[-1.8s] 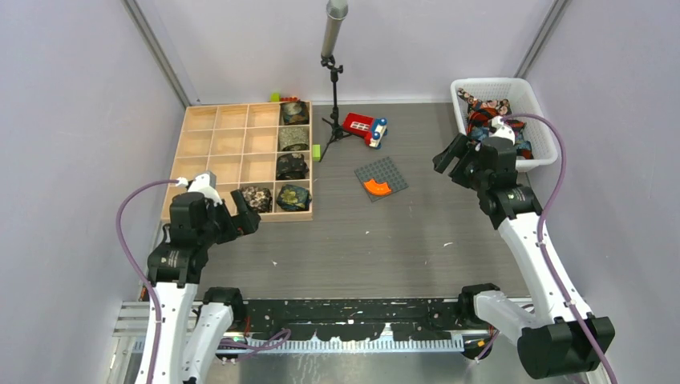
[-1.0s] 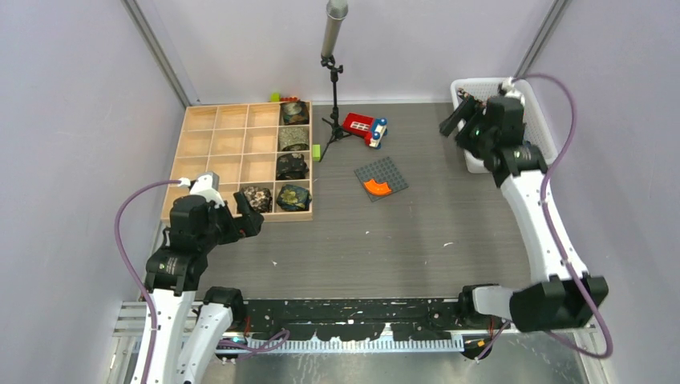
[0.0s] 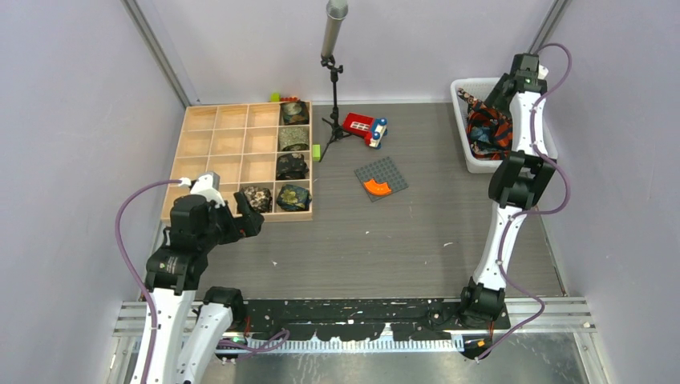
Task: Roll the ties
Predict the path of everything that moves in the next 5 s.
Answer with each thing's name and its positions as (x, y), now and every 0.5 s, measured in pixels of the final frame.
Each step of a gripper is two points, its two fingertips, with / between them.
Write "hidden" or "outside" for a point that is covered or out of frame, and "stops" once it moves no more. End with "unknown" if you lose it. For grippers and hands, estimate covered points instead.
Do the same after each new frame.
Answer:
orange and navy striped tie: (496, 132) (495, 131) (495, 121) (478, 103) (454, 132) (441, 183) (459, 176) (476, 158) (429, 141) (395, 193) (400, 227)
robot's left gripper: (232, 223)/(262, 216) (232, 223)/(262, 216) (232, 223)/(262, 216) (231, 223)/(262, 216) (232, 223)/(262, 216) (235, 223)/(264, 217) (253, 224)/(279, 220) (292, 217)/(319, 223) (291, 208)/(318, 213) (278, 214)/(305, 217) (283, 226)/(310, 231)
robot's right gripper: (492, 109)/(513, 121) (501, 127)/(505, 128) (517, 102)/(517, 102) (514, 42)/(515, 42) (479, 79)/(480, 79) (450, 168)/(450, 168) (461, 180)/(461, 180) (502, 121)/(503, 121) (461, 100)/(461, 100) (421, 153)/(421, 153) (450, 211)/(450, 211)

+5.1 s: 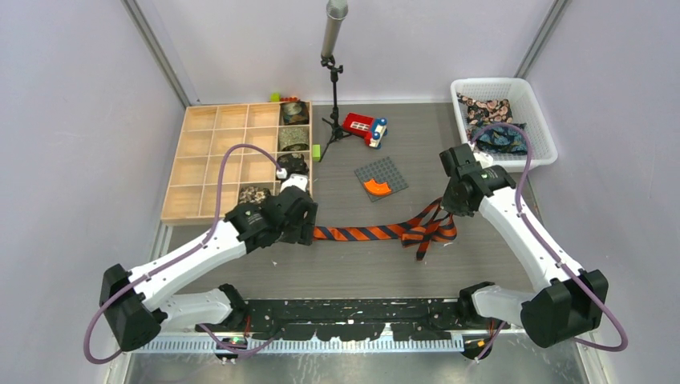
orange and navy striped tie: (404, 230) (404, 231) (402, 232) (395, 236) (381, 243) (368, 250) stops
robot's left gripper: (283, 229)/(309, 233) (286, 236)/(305, 232) (303, 232)/(314, 229) (308, 235)/(309, 234) (274, 254)/(275, 254) (260, 262)/(261, 262) (258, 265)/(264, 250) (249, 259)/(258, 239) (252, 247)/(275, 232) (293, 242)/(320, 254) (322, 237)/(337, 263)
robot's right gripper: (452, 210)/(452, 211) (451, 217)/(451, 217) (448, 216)/(449, 216) (448, 218)/(448, 218) (438, 220)/(438, 220) (427, 231)/(429, 230) (422, 219)/(433, 217) (421, 229)/(438, 234) (409, 245)/(426, 255) (411, 241)/(428, 251) (419, 231)/(437, 241)

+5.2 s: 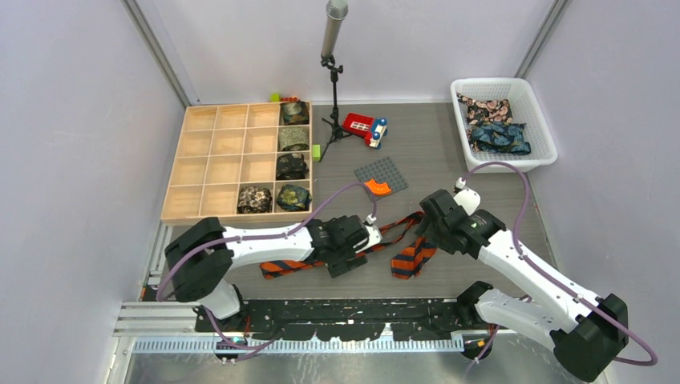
robot's left gripper: (327, 240)/(339, 266) (335, 241)/(341, 261) (339, 250)/(339, 251) (350, 265)/(350, 265) (335, 259)/(341, 259) (322, 234)/(344, 239) (311, 249)/(336, 265) (297, 250)/(321, 265) (296, 246)/(320, 261) (298, 247)/(324, 262) (313, 249)/(335, 264)
robot's right gripper: (421, 231)/(439, 241) (423, 230)/(441, 240) (425, 230)/(443, 239) (425, 229)/(443, 239) (424, 231)/(442, 239) (416, 234)/(433, 242) (399, 255)/(416, 262) (384, 269)/(398, 270) (399, 273)/(402, 273) (403, 276)/(406, 276) (413, 261)/(413, 261)

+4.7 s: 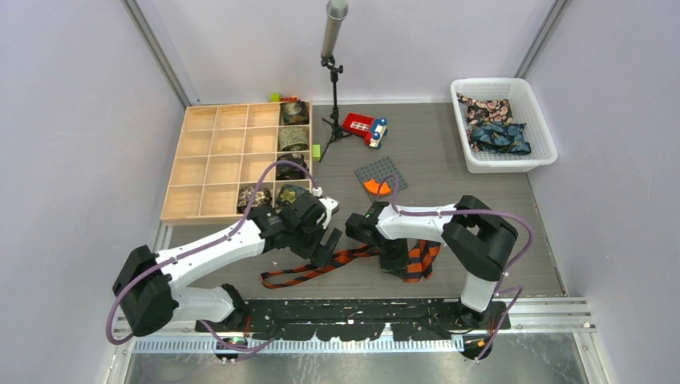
orange and navy striped tie: (373, 255) (372, 242) (382, 239) (382, 242) (381, 245) stops
robot's left gripper: (305, 248)/(329, 262) (318, 253)/(338, 269) (337, 268)/(338, 268) (330, 272)/(331, 272) (319, 271)/(326, 273) (311, 248)/(322, 252) (302, 255)/(312, 260) (301, 261)/(310, 265) stops
robot's right gripper: (405, 275)/(405, 275) (434, 239)/(434, 239) (479, 222)/(479, 222) (485, 221)/(485, 221) (474, 205)/(494, 221) (442, 211)/(459, 228) (449, 198)/(463, 208) (454, 197)/(466, 204) (458, 199)/(458, 199) (466, 196)/(466, 196) (484, 227)/(484, 227)

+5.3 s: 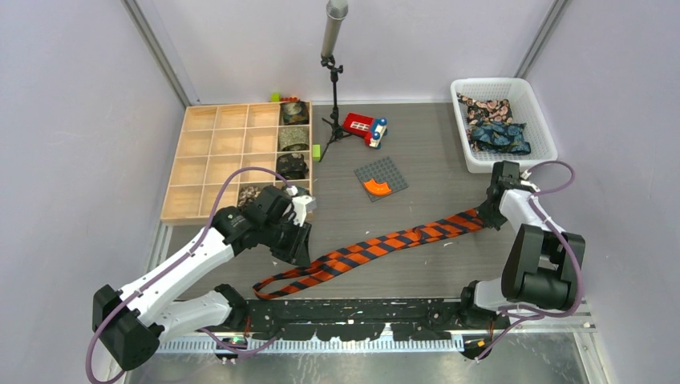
orange and navy striped tie: (377, 246) (377, 246) (377, 246) (377, 247) (382, 245) (391, 243) stops
robot's left gripper: (304, 261)/(310, 263) (304, 261)/(309, 263) (306, 262)/(311, 264) (321, 269)/(323, 269) (336, 263)/(337, 263) (360, 254)/(362, 254) (312, 253)/(339, 261) (305, 256)/(323, 264) (316, 269)/(327, 276) (327, 268)/(327, 268) (320, 257)/(320, 257)
robot's right gripper: (487, 224)/(487, 224) (481, 216)/(481, 216) (475, 204)/(484, 212) (434, 222)/(438, 224) (444, 225)/(446, 226) (469, 224)/(472, 226) (467, 202)/(471, 205) (466, 210)/(470, 213) (466, 212)/(470, 215) stops

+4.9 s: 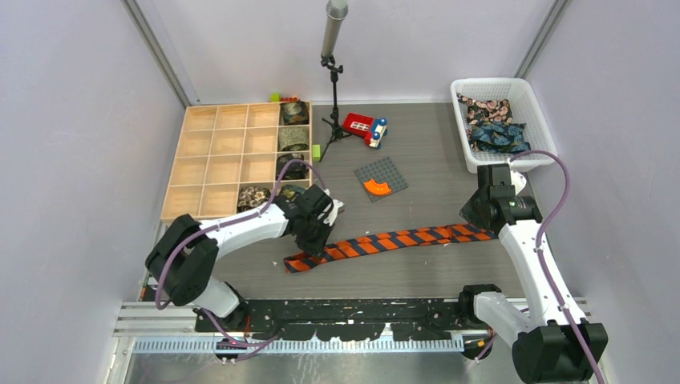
orange and navy striped tie: (394, 241) (394, 240) (394, 240) (394, 240) (394, 240) (394, 240) (394, 240) (396, 239) (401, 237) (409, 234) (409, 234)
robot's left gripper: (320, 257)/(321, 257) (319, 250)/(320, 251) (314, 249)/(319, 252) (288, 216)/(317, 228) (255, 231)/(287, 227) (271, 254)/(295, 250) (279, 254)/(294, 251) (276, 255)/(289, 252) (296, 247)/(299, 246) (298, 248)/(310, 244) (299, 252)/(309, 249)

